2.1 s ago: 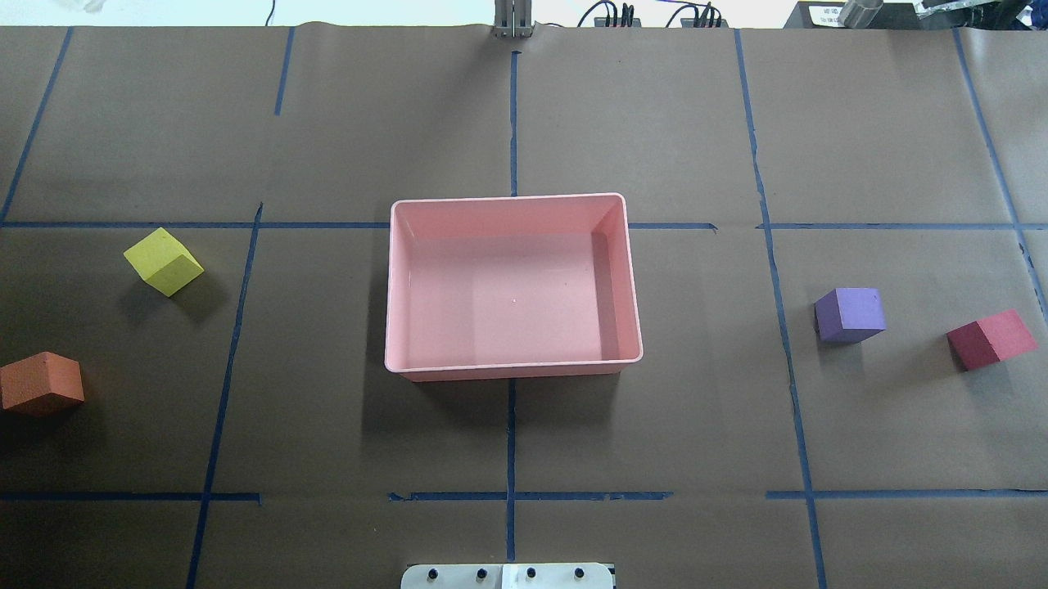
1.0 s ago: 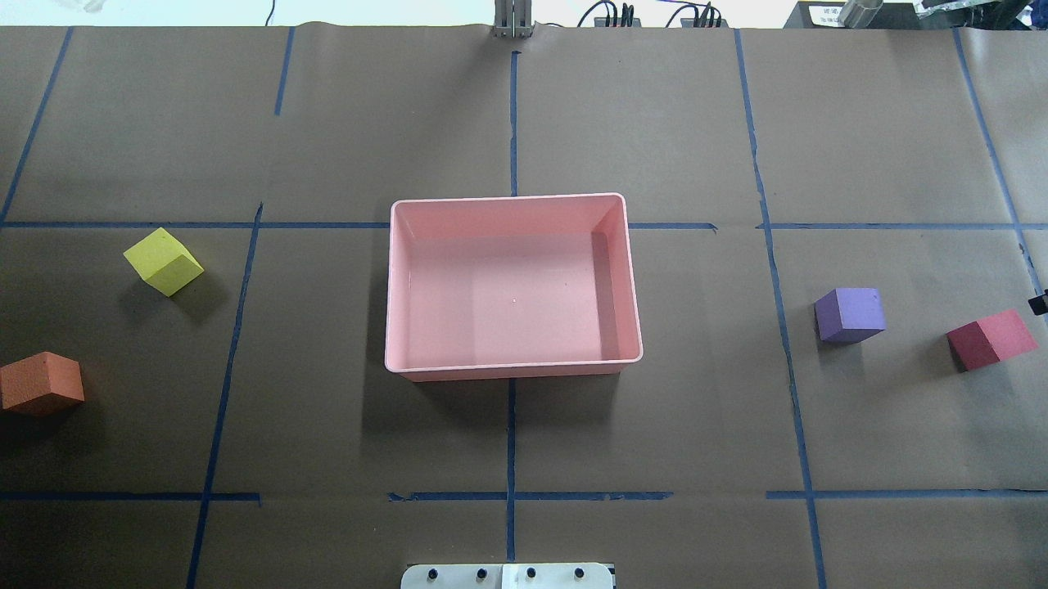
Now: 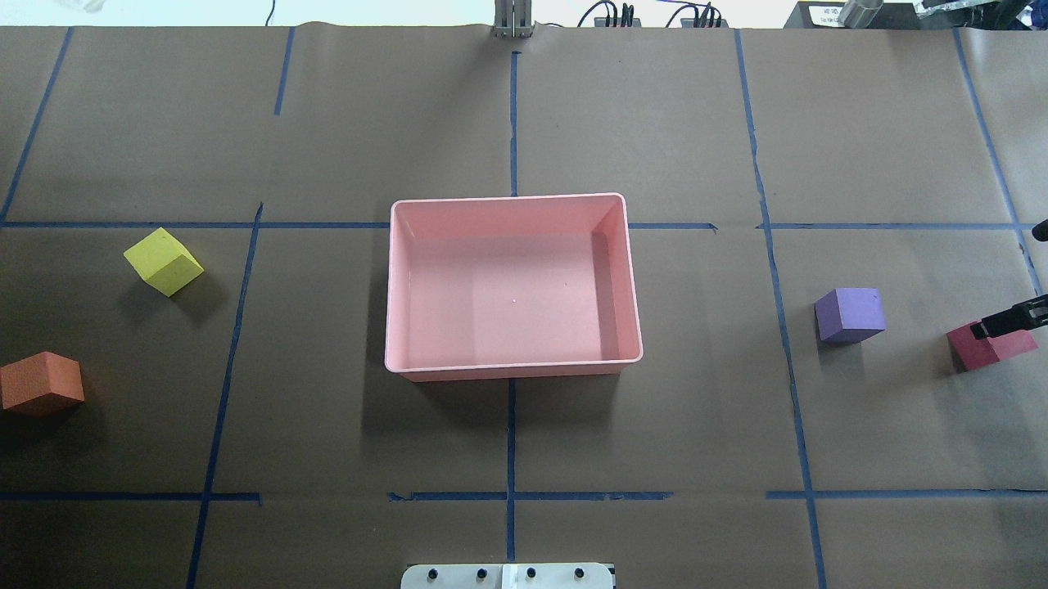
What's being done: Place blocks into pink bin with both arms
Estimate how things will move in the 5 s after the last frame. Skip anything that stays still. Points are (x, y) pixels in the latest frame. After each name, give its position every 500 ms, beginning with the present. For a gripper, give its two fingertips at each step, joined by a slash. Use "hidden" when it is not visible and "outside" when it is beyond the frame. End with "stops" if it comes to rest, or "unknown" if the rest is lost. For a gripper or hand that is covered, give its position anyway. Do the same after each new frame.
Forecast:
red block: (992, 340) (994, 340) (951, 305) (866, 278) (723, 285) (576, 321) (563, 330) stops
robot's left gripper: outside outside outside outside outside outside outside (69, 210)/(106, 246) (130, 221)/(159, 260) (137, 235)/(167, 273) (152, 256)/(182, 292)
robot's right gripper: (971, 338)/(1020, 322) (966, 351)/(1003, 338) (931, 325)/(966, 313) (789, 274)/(830, 271) (601, 290)/(647, 296) (543, 312)/(604, 321) (561, 279)/(629, 289) (640, 244)/(708, 246) (675, 237)/(743, 236) (682, 240)/(750, 239) (686, 244)/(754, 243)

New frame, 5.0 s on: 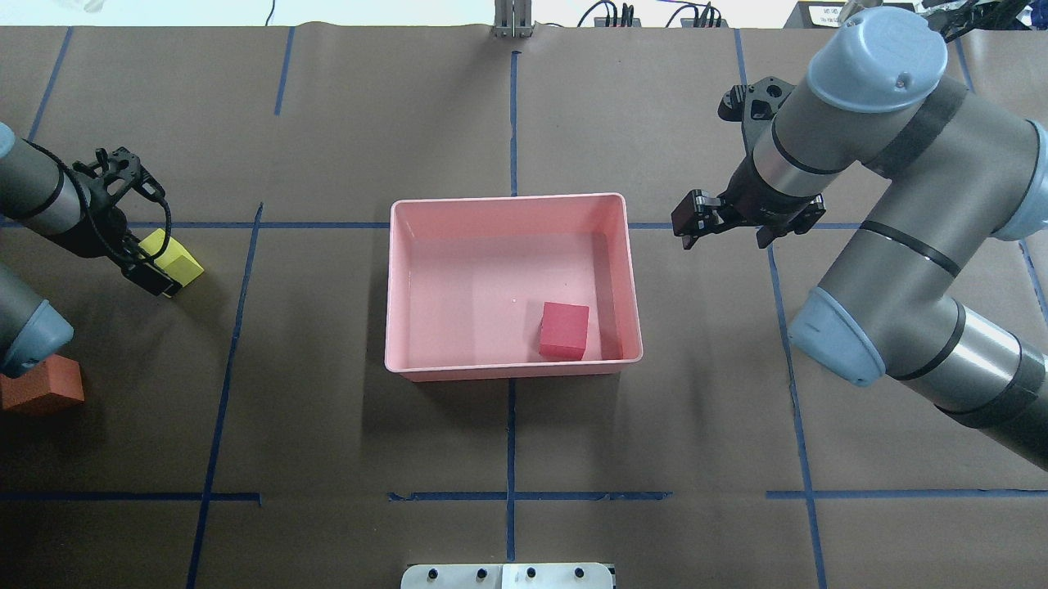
yellow block: (164, 262) (170, 267) (207, 241) (258, 200) (377, 238) (431, 322) stops
purple block: hidden hidden hidden (850, 314) (850, 314) (850, 314) (850, 314) (836, 307) (818, 297) (799, 287) (723, 254)
robot's left gripper: (151, 255)/(181, 290) (164, 264)/(189, 293) (188, 249)/(210, 266) (247, 212)/(278, 221) (360, 244)/(399, 250) (390, 270)/(458, 278) (390, 271)/(459, 280) (390, 271)/(459, 280) (387, 272)/(455, 281) (368, 273)/(435, 286) (272, 259)/(330, 292)
robot's right gripper: (686, 244)/(754, 242) (696, 238)/(764, 235) (750, 224)/(816, 217) (842, 239)/(905, 221) (900, 278)/(961, 259) (861, 286)/(920, 277) (821, 296)/(880, 290) (821, 310)/(880, 305) (820, 323)/(865, 318) (772, 297)/(811, 293) (677, 248)/(719, 249)

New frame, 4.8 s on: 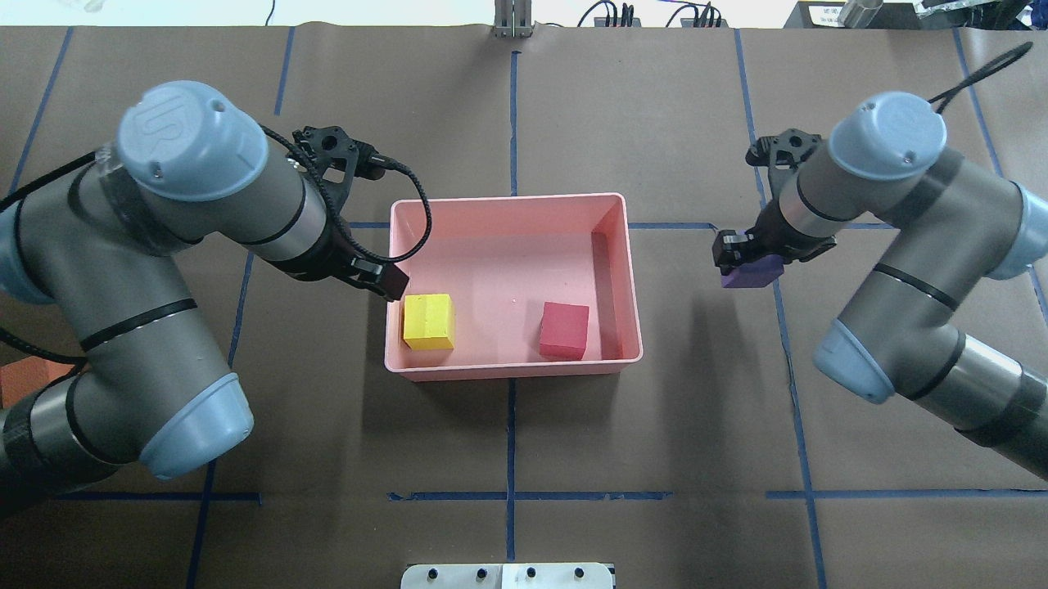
purple block: (752, 263) (682, 241) (569, 267) (545, 286) stops
orange block: (41, 383) hidden (41, 383) (41, 383) (41, 383) (41, 383) (41, 383) (41, 383) (41, 388) (41, 393) (68, 380)
robot's left gripper: (322, 268)/(385, 292) (176, 248)/(228, 289) (56, 257)/(101, 302) outside/(40, 345) outside/(17, 356) outside/(20, 360) outside/(40, 373) outside/(64, 374) (14, 387)/(78, 376) (29, 393)/(80, 385) (58, 380)/(96, 376)
robot's right gripper: (712, 264)/(753, 262) (621, 242)/(664, 246) (546, 260)/(593, 267) (534, 264)/(598, 273) (546, 269)/(610, 278) (555, 272)/(620, 281) (564, 276)/(628, 284) (569, 277)/(633, 285) (570, 279)/(634, 286) stops

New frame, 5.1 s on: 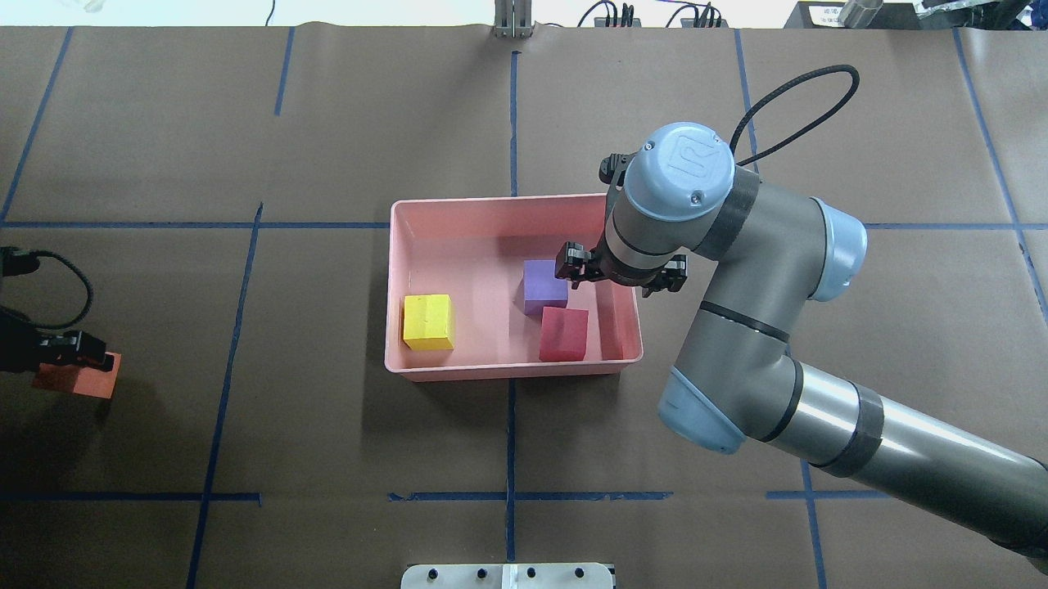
orange block: (77, 375) (178, 305) (305, 259) (427, 247) (459, 247) (490, 247) stops
robot's left gripper: (73, 370)/(111, 365) (173, 302)/(209, 300) (300, 242)/(340, 237) (445, 252)/(487, 241) (449, 261)/(516, 244) (348, 260)/(417, 257) (150, 212)/(215, 230) outside outside outside outside
robot's right gripper: (578, 282)/(642, 290) (625, 258)/(691, 260) (756, 228)/(820, 219) (918, 236)/(978, 216) (963, 248)/(1023, 227) outside outside outside stops

